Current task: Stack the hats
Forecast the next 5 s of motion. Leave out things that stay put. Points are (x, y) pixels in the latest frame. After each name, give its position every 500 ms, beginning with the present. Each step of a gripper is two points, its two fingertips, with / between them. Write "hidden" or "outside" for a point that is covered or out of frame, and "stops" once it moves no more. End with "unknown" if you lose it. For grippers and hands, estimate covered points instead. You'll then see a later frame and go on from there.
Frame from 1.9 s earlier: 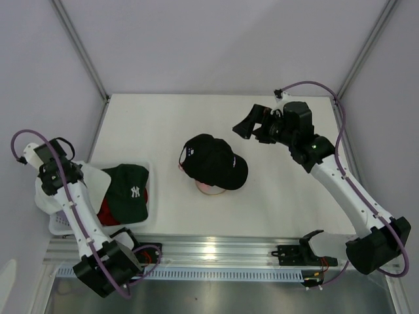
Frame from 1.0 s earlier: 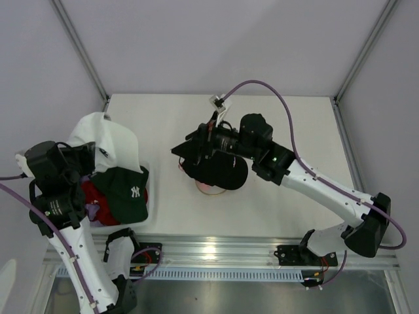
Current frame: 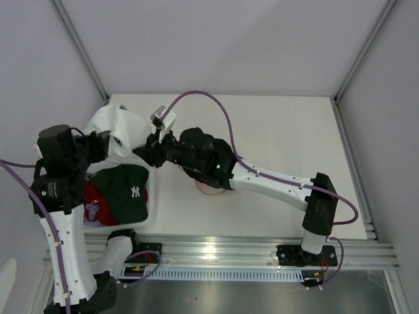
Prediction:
white cap: (117, 134) (157, 118) (188, 107) (187, 113) (187, 114) (191, 121) (211, 143) (228, 156) (235, 160) stops
robot's left gripper: (108, 131)/(108, 131) (95, 125)/(98, 99) (118, 126)/(123, 107) (160, 127)/(165, 113) (170, 129)/(172, 122) (173, 126)/(173, 126) (169, 130)/(169, 130) (179, 133)/(179, 133) (171, 139)/(171, 139) (189, 128)/(199, 128) (195, 142)/(200, 143)
robot's right gripper: (133, 150)/(137, 146) (170, 123)/(170, 123) (207, 113)/(207, 113) (209, 118)/(209, 118) (208, 118)/(208, 118) (208, 122)/(208, 122) (234, 150)/(234, 150) (251, 167)/(251, 167) (254, 164)/(254, 164) stops

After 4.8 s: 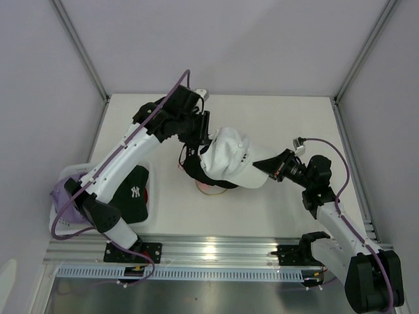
white cap: (234, 158) (234, 158) (233, 157) (233, 150) (225, 156) (219, 159) (218, 160) (209, 159) stops
robot's left gripper: (199, 141)/(207, 142) (196, 143)/(198, 143) (199, 147)/(199, 147) (191, 134)/(191, 134) (179, 143)/(179, 143) (176, 151)/(176, 151) (177, 160)/(177, 160) (170, 161)/(172, 161) (134, 153)/(159, 147) (95, 199)/(116, 182) (113, 176)/(137, 171)
robot's right gripper: (254, 163)/(254, 163) (254, 162)/(254, 162) (254, 162)/(254, 162) (255, 157)/(255, 157) (248, 162)/(248, 162) (242, 165)/(242, 165) (239, 165)/(239, 165) (245, 163)/(257, 172) (255, 133)/(269, 137) (233, 142)/(247, 141) (230, 142)/(245, 141)

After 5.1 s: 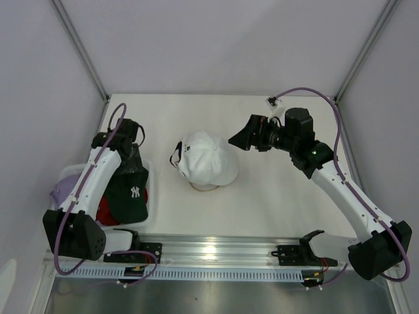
dark green cap: (124, 192) (125, 192) (124, 159) (136, 135) (145, 124) (150, 121) (156, 112) (165, 105) (167, 109) (164, 109) (168, 113)
robot's left gripper: (112, 178)/(132, 174) (120, 177)/(121, 176) (103, 130)/(103, 130) (129, 120)/(129, 120) (134, 103)/(134, 103) (136, 101)/(136, 101) (135, 101)/(135, 101) (87, 112)/(97, 89) (132, 139)/(139, 121) (149, 128)/(153, 116) (164, 125)/(164, 125)
robot's right gripper: (230, 140)/(245, 140) (227, 136)/(242, 136) (208, 130)/(221, 129) (193, 114)/(201, 121) (178, 133)/(187, 144) (171, 138)/(178, 147) (171, 126)/(171, 126) (190, 114)/(190, 114) (202, 112)/(202, 112) (201, 113)/(201, 113) (199, 114)/(199, 114)

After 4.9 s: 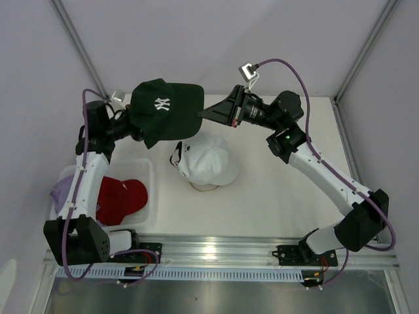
white cap: (206, 159) (206, 159) (206, 159) (206, 159) (206, 159) (201, 158) (198, 157) stops
dark green cap: (165, 112) (191, 123) (208, 135) (214, 145) (214, 151) (202, 150) (197, 150) (197, 150) (195, 151) stops
gold wire hat stand: (204, 176) (204, 176) (204, 176) (204, 176) (204, 176) (198, 175) (195, 175) stops
robot's left gripper: (165, 125)/(165, 125) (150, 119)/(150, 119) (161, 129)/(161, 129) (170, 138)/(170, 138) (171, 146)/(171, 146) (164, 161)/(164, 161) (165, 160)/(165, 160) (164, 160)/(164, 160) (164, 161)/(164, 161) (160, 161)/(160, 161) (159, 159)/(159, 159)
robot's right gripper: (199, 113)/(199, 113) (223, 131)/(223, 131) (251, 147)/(251, 147) (256, 164)/(256, 164) (254, 164)/(254, 164) (249, 174)/(249, 174) (238, 144)/(246, 150) (226, 140)/(229, 143) (221, 144)/(224, 147) (224, 147)/(224, 147) (224, 154)/(224, 154)

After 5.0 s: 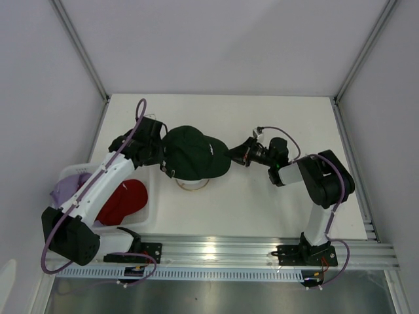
dark green cap: (194, 153) (192, 152) (190, 152) (189, 152) (186, 152) stops
red cap: (114, 200) (114, 200) (114, 200) (114, 200) (114, 200) (114, 200) (114, 200) (113, 199) (108, 187) (117, 146) (113, 116)
robot's left gripper: (159, 160)/(159, 160) (159, 159)/(159, 159) (157, 159)/(157, 159) (156, 159)/(156, 159) (137, 161)/(154, 158) (83, 173)/(106, 155) (89, 196)/(108, 180) (95, 194)/(104, 187) (92, 169)/(92, 169) (100, 125)/(100, 125) (101, 89)/(101, 89)
robot's right gripper: (224, 154)/(224, 154) (221, 153)/(221, 153) (217, 152)/(217, 152) (218, 152)/(218, 152) (224, 147)/(235, 153) (233, 121)/(247, 124) (233, 130)/(248, 131) (235, 127)/(250, 128) (226, 120)/(239, 120) (187, 118)/(195, 121) (172, 119)/(178, 126)

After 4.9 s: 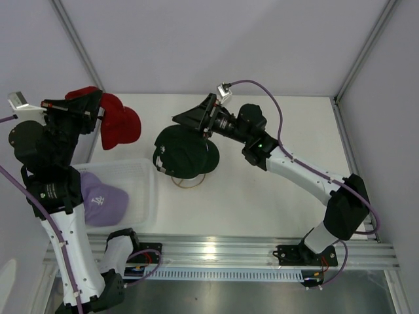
red cap: (110, 118) (133, 106) (137, 101) (145, 103) (163, 86) (158, 93) (157, 100) (160, 112) (187, 128) (189, 138) (189, 145)
robot's left gripper: (100, 90)/(100, 90) (119, 77)/(119, 77) (126, 79)/(126, 79) (123, 91)/(124, 87) (100, 117)/(113, 97) (119, 126)/(128, 108) (131, 125)/(138, 110) (139, 126)/(139, 126) (138, 129)/(138, 129) (142, 137)/(142, 137) (143, 154)/(143, 154)
robot's right gripper: (173, 119)/(179, 126) (162, 120)/(168, 129) (157, 109)/(161, 114) (170, 109)/(170, 109) (196, 95)/(196, 95) (194, 99)/(194, 99) (193, 103)/(193, 103) (193, 110)/(193, 110) (229, 135)/(229, 135) (229, 146)/(229, 146) (226, 152)/(226, 152)

